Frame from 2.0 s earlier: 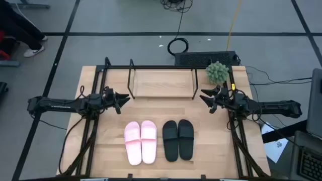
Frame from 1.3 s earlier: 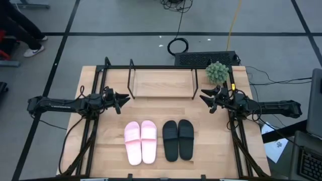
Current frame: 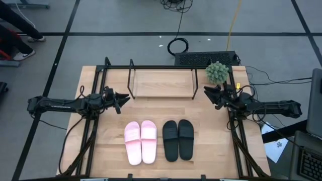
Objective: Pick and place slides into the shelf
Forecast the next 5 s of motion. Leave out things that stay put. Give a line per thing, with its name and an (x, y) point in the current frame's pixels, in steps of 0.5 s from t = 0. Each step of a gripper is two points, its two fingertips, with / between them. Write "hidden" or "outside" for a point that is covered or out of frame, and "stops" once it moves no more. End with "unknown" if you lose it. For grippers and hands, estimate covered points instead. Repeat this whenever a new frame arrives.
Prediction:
robot's left gripper: (129, 95)/(131, 98) (129, 94)/(129, 96) (126, 111)/(124, 115) (122, 151)/(119, 157) (128, 156)/(129, 162) (127, 149)/(129, 154) (131, 142)/(133, 146) (132, 140)/(134, 145) (130, 136)/(132, 140) (131, 136)/(133, 140) (131, 131)/(133, 134)
robot's right gripper: (203, 93)/(203, 89) (214, 91)/(211, 86) (199, 123)/(194, 115) (186, 161)/(182, 151) (189, 172)/(184, 161) (188, 174)/(182, 164) (185, 175)/(180, 165) stops

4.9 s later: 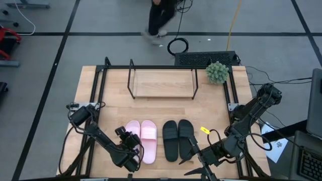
pink slide sandal: (133, 142) (133, 142) (135, 140) (144, 95) (149, 82) (145, 81) (143, 82) (142, 82) stops
robot's left gripper: (131, 131)/(133, 135) (133, 133)/(133, 133) (133, 129)/(133, 129) (144, 86)/(144, 86) (150, 67)/(150, 67) (145, 73)/(145, 73) (144, 73)/(144, 73) (141, 73)/(141, 73) stops
robot's right gripper: (184, 175)/(179, 165) (180, 167)/(177, 158) (184, 164)/(180, 154) (193, 154)/(190, 143) (193, 126)/(193, 116) (193, 114)/(195, 104) (191, 107)/(193, 98) stops

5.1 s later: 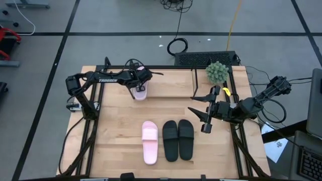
pink slide sandal: (150, 142) (150, 142) (150, 142) (150, 142) (150, 142) (150, 142) (150, 142) (150, 142) (150, 142) (151, 142) (152, 129)
robot's left gripper: (140, 74)/(140, 76) (139, 72)/(140, 77) (140, 72)/(141, 78) (139, 71)/(140, 78) (141, 81)/(143, 89) (148, 103)/(149, 112) (150, 137)/(150, 147) (147, 141)/(148, 150) (149, 135)/(151, 143) (150, 130)/(152, 137) (150, 130)/(150, 130)
robot's right gripper: (188, 106)/(190, 98) (188, 106)/(190, 98) (188, 106)/(190, 97) (187, 103)/(190, 95) (187, 103)/(190, 95) (187, 106)/(189, 97) (188, 118)/(188, 109) (189, 122)/(189, 113) (189, 124)/(189, 115) stops

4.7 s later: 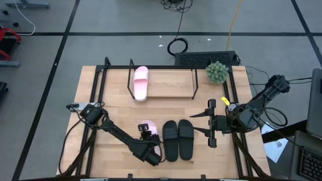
pink slide sandal: (151, 141) (153, 122) (155, 105) (158, 91) (158, 82) (157, 83) (156, 84) stops
robot's left gripper: (151, 132)/(151, 134) (151, 121)/(151, 121) (155, 80)/(155, 80) (163, 74)/(163, 74) (160, 74)/(160, 74) (159, 75)/(159, 75) (157, 74)/(157, 75) (156, 75)/(156, 75) (155, 77)/(155, 77) stops
robot's right gripper: (189, 126)/(190, 117) (190, 126)/(190, 117) (192, 123)/(192, 113) (193, 110)/(195, 101) (191, 106)/(194, 97) stops

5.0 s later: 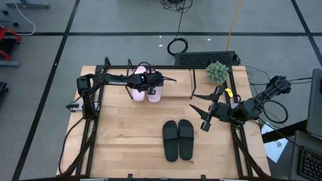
robot's left gripper: (155, 76)/(155, 78) (154, 75)/(154, 77) (155, 76)/(155, 78) (155, 76)/(155, 78) (154, 75)/(154, 77) (153, 76)/(153, 78) (153, 76)/(153, 78) (153, 74)/(153, 79) (155, 74)/(155, 80) (150, 82)/(151, 90) (132, 110)/(134, 118)
robot's right gripper: (190, 104)/(193, 95) (190, 104)/(193, 95) (190, 104)/(193, 96) (189, 104)/(193, 96) (189, 105)/(192, 97) (189, 105)/(192, 97) (188, 106)/(192, 97) (188, 106)/(192, 97) (188, 106)/(192, 97) (189, 105)/(192, 97) (186, 142)/(188, 133)

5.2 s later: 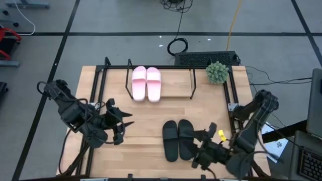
black slide sandal: (171, 141) (171, 141) (171, 141) (170, 138) (170, 135) (169, 132) (169, 130) (169, 114) (169, 95) (169, 85) (169, 82)
robot's left gripper: (133, 115)/(134, 122) (132, 121)/(133, 127) (133, 121)/(134, 127) (133, 121)/(134, 127) (133, 120)/(134, 127) (133, 120)/(134, 127) (133, 120)/(134, 127) (133, 119)/(134, 125) (130, 115)/(131, 121) (131, 110)/(133, 116) (131, 106)/(133, 112)
robot's right gripper: (181, 139)/(184, 131) (175, 152)/(175, 145) (174, 147)/(173, 140) (172, 140)/(172, 134) (169, 131)/(170, 125) (170, 125)/(170, 125) (171, 123)/(171, 123) (167, 97)/(167, 97) (167, 81)/(167, 81) (169, 76)/(169, 76) (169, 74)/(169, 74)

